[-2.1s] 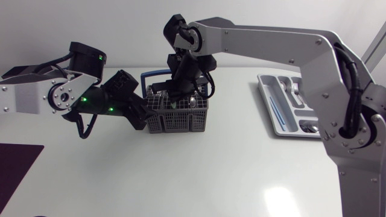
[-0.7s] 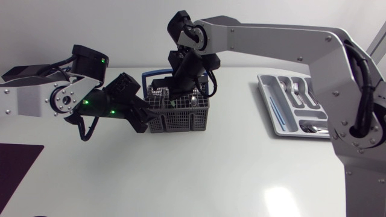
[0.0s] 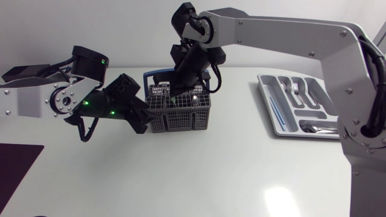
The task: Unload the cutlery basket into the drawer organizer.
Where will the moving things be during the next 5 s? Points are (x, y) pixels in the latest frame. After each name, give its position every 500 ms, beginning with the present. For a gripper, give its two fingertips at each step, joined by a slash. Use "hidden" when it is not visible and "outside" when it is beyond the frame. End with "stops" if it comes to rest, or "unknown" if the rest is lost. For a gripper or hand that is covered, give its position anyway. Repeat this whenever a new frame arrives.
light green spoon: (175, 108) (176, 105) (176, 103) (177, 99) (178, 93) (180, 88) (189, 84) (222, 87) (263, 99) (301, 105) (328, 110)
robot's left gripper: (149, 111)/(158, 122) (149, 111)/(158, 122) (149, 111)/(158, 122) (150, 111)/(159, 122) (150, 111)/(159, 122) (150, 111)/(159, 123) (150, 111)/(159, 123) (149, 111)/(159, 123) (151, 113)/(160, 125) (154, 108)/(163, 121) (157, 103)/(166, 115)
robot's right gripper: (172, 96)/(173, 96) (173, 94)/(173, 94) (173, 92)/(173, 92) (176, 85)/(176, 85) (177, 80)/(177, 80) (178, 76)/(178, 76) (187, 69)/(187, 69) (219, 74)/(219, 74) (261, 88)/(261, 88) (301, 95)/(301, 95) (327, 99)/(327, 99)

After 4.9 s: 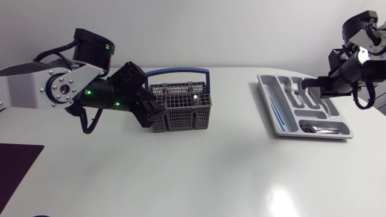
light green spoon: (326, 107) (335, 119) (329, 124) (323, 130) stops
robot's left gripper: (156, 103)/(165, 115) (159, 102)/(168, 114) (162, 104)/(171, 116) (164, 100)/(174, 110) (167, 98)/(178, 104) (168, 102)/(181, 104) (178, 101)/(191, 104) (184, 98)/(197, 102) (187, 98)/(199, 102) (190, 100)/(197, 102) (192, 99)/(197, 101)
robot's right gripper: (322, 99)/(322, 99) (330, 111)/(330, 111) (318, 117)/(321, 118) (299, 117)/(315, 118) (276, 105)/(296, 104) (250, 110)/(270, 108) (229, 120)/(248, 116) (216, 122)/(234, 116) (210, 122)/(226, 116) (208, 120)/(224, 114) (208, 116)/(223, 108)

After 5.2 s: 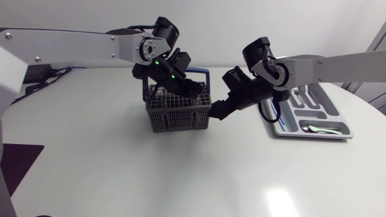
robot's left gripper: (192, 99)/(197, 101) (193, 101)/(198, 102) (196, 103)/(201, 105) (196, 104)/(201, 106) (197, 104)/(201, 105) (200, 105)/(201, 105) (199, 104)/(200, 105) (198, 105)/(199, 105) (198, 104)/(199, 104) (198, 100)/(199, 100) (199, 98)/(199, 98)

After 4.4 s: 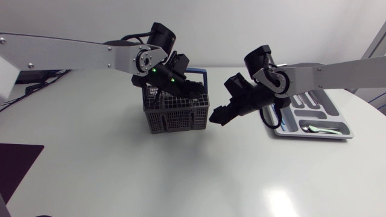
small metal spoon: (193, 104) (193, 102) (193, 100) (193, 97) (192, 92) (194, 97) (200, 110) (203, 126) (204, 133) (204, 134) (207, 132)
robot's left gripper: (198, 100)/(199, 100) (199, 97)/(200, 98) (200, 92)/(201, 92) (199, 92)/(200, 92) (197, 89)/(198, 89) (197, 92)/(198, 93) (202, 109)/(202, 109) (203, 124)/(204, 124) (203, 131)/(203, 132) (203, 133)/(204, 133) (204, 135)/(204, 136)
robot's right gripper: (209, 122)/(223, 114) (209, 122)/(223, 114) (209, 122)/(223, 114) (208, 122)/(222, 114) (208, 122)/(222, 114) (209, 118)/(223, 108) (211, 129)/(222, 110) (206, 145)/(211, 122) (202, 144)/(203, 131) (202, 141)/(202, 136) (202, 141)/(202, 140)

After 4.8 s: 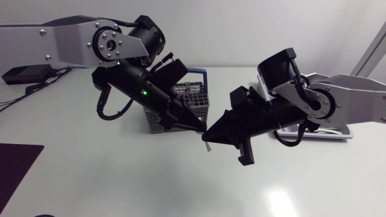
small metal spoon: (204, 134) (212, 128) (220, 122) (233, 114) (270, 104) (302, 112) (319, 122) (322, 128) stops
robot's left gripper: (204, 135)/(204, 136) (203, 130)/(206, 138) (198, 111)/(205, 120) (177, 97)/(188, 103) (161, 96)/(174, 104) (152, 98)/(166, 105) (154, 98)/(167, 105) (152, 103)/(166, 110) (150, 106)/(163, 113) (145, 111)/(158, 118) (138, 115)/(151, 121)
robot's right gripper: (202, 141)/(202, 139) (202, 143)/(202, 143) (208, 142)/(208, 142) (231, 116)/(231, 116) (268, 106)/(268, 106) (301, 113)/(301, 113) (319, 128)/(319, 128) (323, 131)/(326, 126) (322, 130)/(334, 113) (272, 121)/(285, 102) (229, 116)/(242, 99)

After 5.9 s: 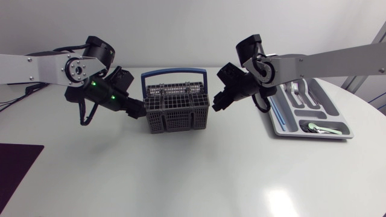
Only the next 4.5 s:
robot's left gripper: (133, 113)/(146, 118) (129, 117)/(142, 122) (127, 115)/(140, 120) (126, 112)/(139, 117) (113, 105)/(132, 112) (98, 102)/(120, 109) (84, 95)/(109, 104) (71, 97)/(99, 106) (55, 106)/(88, 114) (50, 116)/(85, 123)
robot's right gripper: (214, 104)/(221, 98) (208, 104)/(213, 99) (203, 108)/(208, 103) (209, 109)/(218, 101) (222, 109)/(240, 95) (250, 107)/(274, 93) (277, 108)/(307, 95) (293, 114)/(328, 102) (304, 122)/(342, 113) (305, 131)/(341, 128)

